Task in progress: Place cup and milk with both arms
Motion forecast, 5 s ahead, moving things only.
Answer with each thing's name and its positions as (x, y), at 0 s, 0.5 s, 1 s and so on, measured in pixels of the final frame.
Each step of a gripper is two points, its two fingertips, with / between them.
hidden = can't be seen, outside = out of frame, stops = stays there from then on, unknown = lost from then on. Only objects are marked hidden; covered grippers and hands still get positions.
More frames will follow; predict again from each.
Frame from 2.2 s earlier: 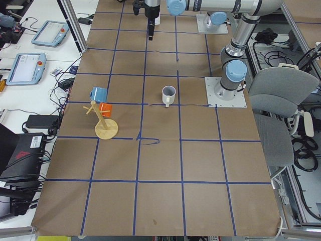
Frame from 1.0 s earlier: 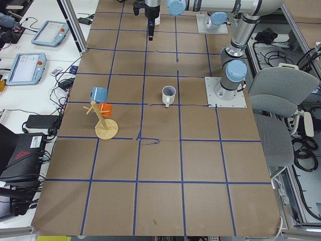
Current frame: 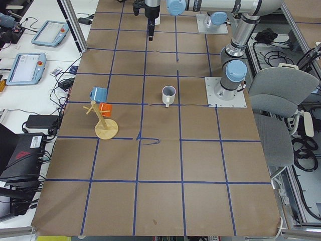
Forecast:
white mug: (169, 96) (169, 96) (169, 96) (169, 96) (169, 96) (169, 96) (169, 96) (168, 95) (165, 92) (160, 83) (158, 71)
robot gripper: (150, 41)/(150, 38) (150, 41)/(150, 38) (151, 45)/(151, 41) (152, 57)/(151, 54) (155, 70)/(153, 67) (163, 84)/(161, 80) (167, 93)/(166, 88) (167, 91)/(166, 88) (165, 88)/(165, 86) (160, 77)/(160, 75) (157, 65)/(157, 63)

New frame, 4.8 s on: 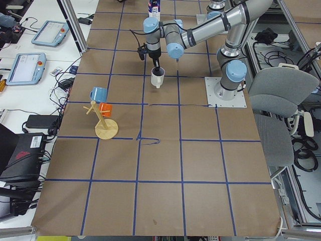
white mug: (157, 77) (158, 64) (158, 50) (159, 46) stops
blue and white milk carton: (154, 12) hidden hidden hidden hidden hidden (150, 25) (152, 28) (153, 31) stops
robot gripper: (157, 71)/(157, 69) (157, 58)/(157, 56) (157, 44)/(157, 43) (157, 41)/(158, 38) (153, 39)/(154, 37) (149, 38)/(150, 35) (146, 37)/(146, 34) (146, 40)/(146, 37) stops

